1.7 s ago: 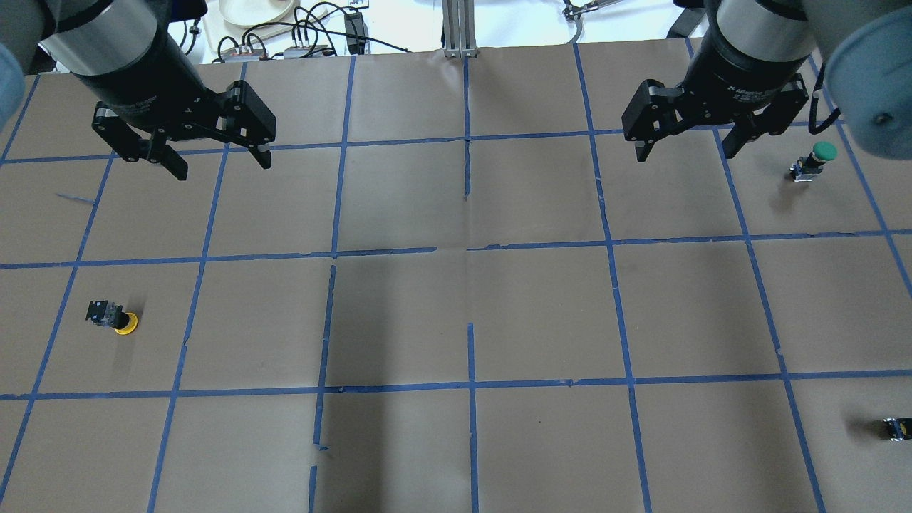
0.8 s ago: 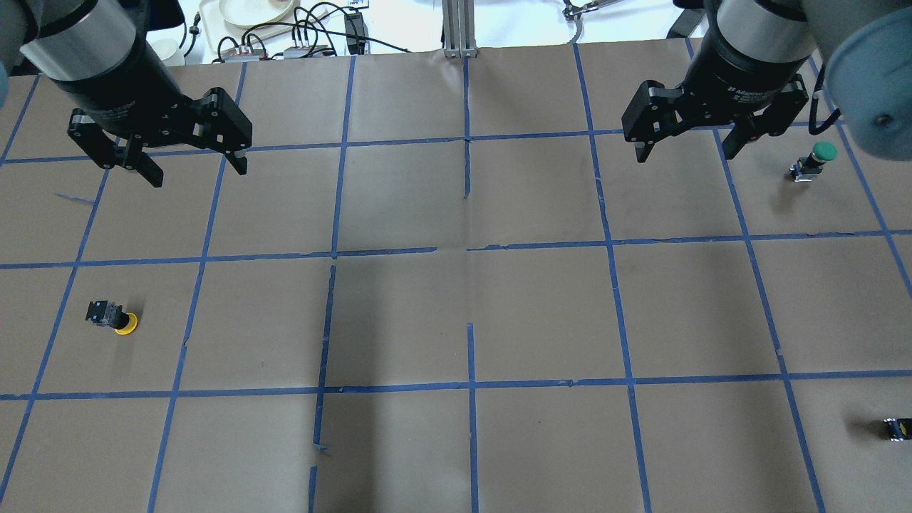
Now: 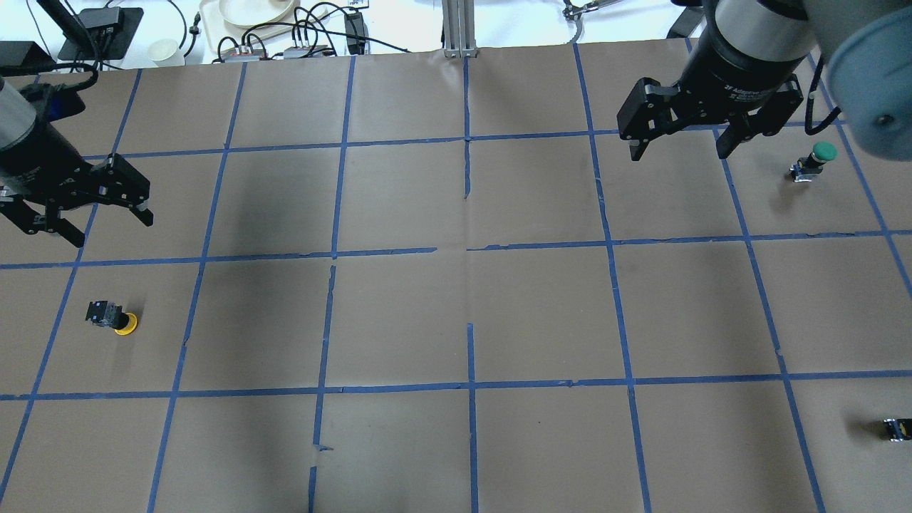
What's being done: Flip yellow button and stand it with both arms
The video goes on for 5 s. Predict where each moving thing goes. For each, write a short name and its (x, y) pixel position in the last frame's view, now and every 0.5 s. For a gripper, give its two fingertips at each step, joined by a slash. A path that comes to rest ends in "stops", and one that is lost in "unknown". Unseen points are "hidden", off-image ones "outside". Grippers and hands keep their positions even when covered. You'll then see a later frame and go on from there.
yellow push button: (113, 318) (113, 318) (113, 318) (114, 318) (119, 315) (145, 295) (209, 253) (307, 199) (404, 145) (477, 106) (502, 94)
robot's left gripper: (85, 241)/(149, 221) (62, 279)/(117, 264) (73, 309)/(124, 298) (91, 313)/(127, 308) (106, 314)/(124, 311) (126, 298)/(142, 294) (196, 257)/(209, 247) (322, 198)/(328, 180) (416, 145)/(419, 117) (484, 116)/(484, 82) (501, 102)/(501, 66)
robot's right gripper: (637, 154)/(717, 153) (636, 154)/(715, 153) (636, 154)/(715, 153) (635, 155)/(714, 153) (634, 155)/(713, 153) (634, 155)/(712, 154) (637, 157)/(715, 155) (670, 139)/(750, 143) (722, 123)/(790, 160) (708, 93)/(748, 163) (689, 67)/(720, 147)

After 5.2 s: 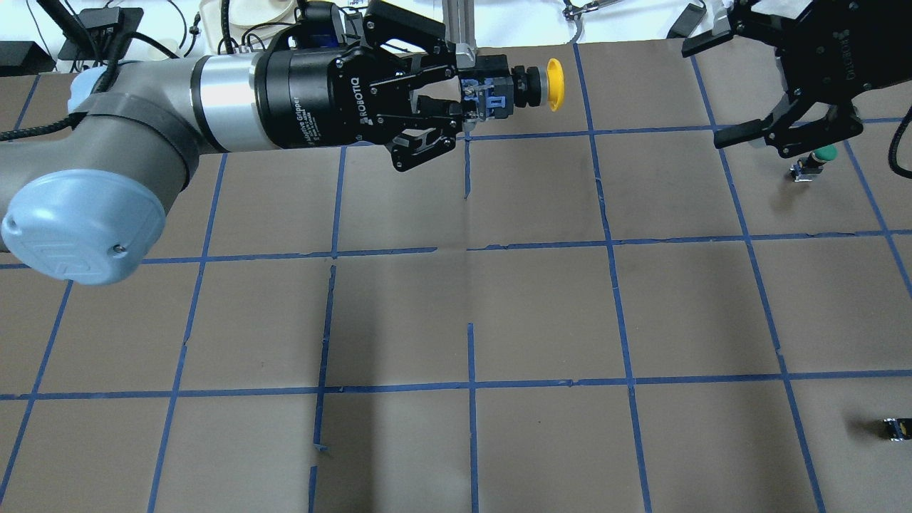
robot's right gripper: (680, 50)/(710, 136) outside/(657, 59) outside/(633, 72) outside/(589, 106) (555, 10)/(567, 113) (541, 52)/(550, 102) (543, 70)/(551, 106) (543, 61)/(552, 109) (546, 40)/(561, 122) (542, 55)/(554, 115) (542, 57)/(552, 107)

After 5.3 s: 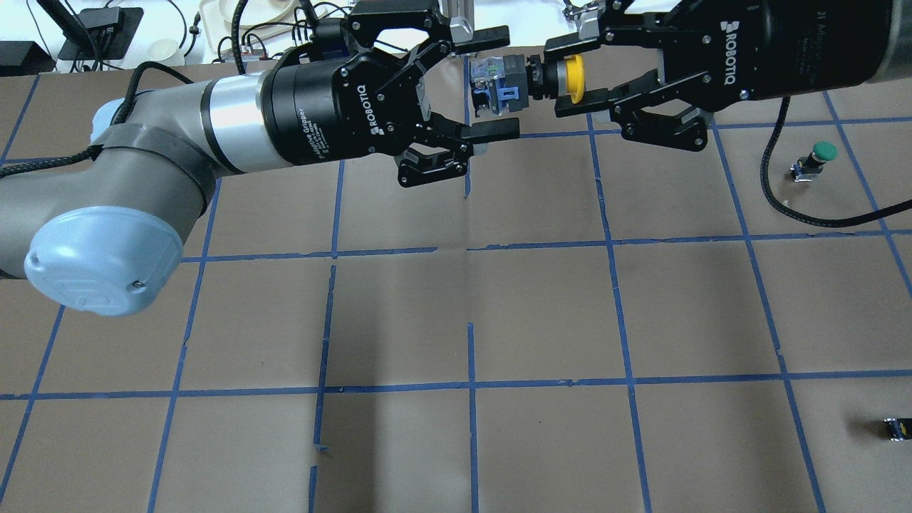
yellow push button: (526, 83) (540, 65) (581, 103) (625, 148) (693, 218) (777, 266) (824, 269) (851, 266) (861, 270) (852, 278) (852, 278)
robot's left gripper: (523, 121)/(515, 45) (510, 137)/(501, 28) (485, 167)/(497, 80) (424, 160)/(439, 86) (400, 156)/(414, 84) (342, 187)/(376, 136) (275, 199)/(328, 171) (224, 195)/(292, 183) (214, 177)/(285, 166) (212, 173)/(284, 162) (209, 167)/(282, 156)
robot's right gripper: (543, 55)/(553, 105) (555, 39)/(565, 87) (575, 34)/(589, 69) (627, 132)/(649, 133) (692, 228)/(705, 208) (780, 270)/(780, 243) (870, 275)/(866, 248) (872, 271)/(869, 246) (867, 275)/(864, 250) (861, 285)/(858, 251) (891, 274)/(893, 219)

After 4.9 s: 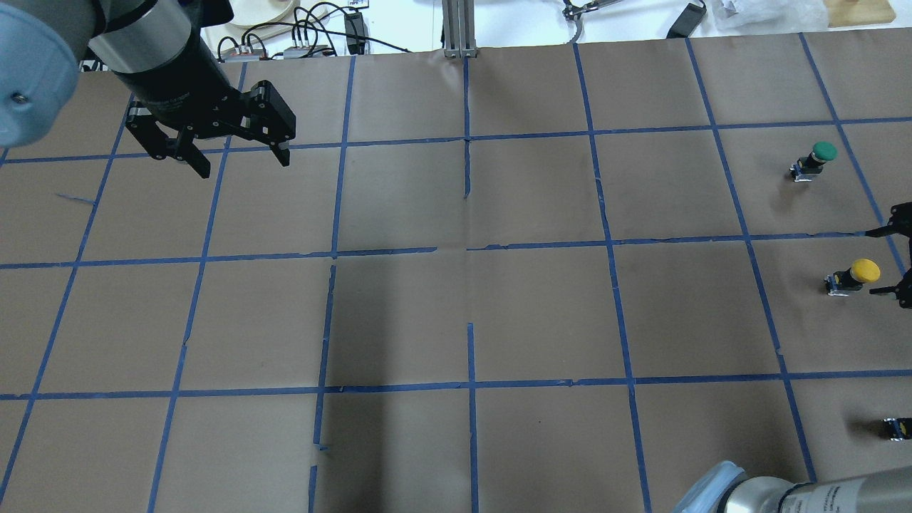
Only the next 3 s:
robot's right gripper: (884, 281)/(884, 225) outside (858, 180)/(892, 141) (686, 171)/(746, 142) (594, 179)/(668, 161) (581, 173)/(659, 162) (572, 176)/(649, 166)

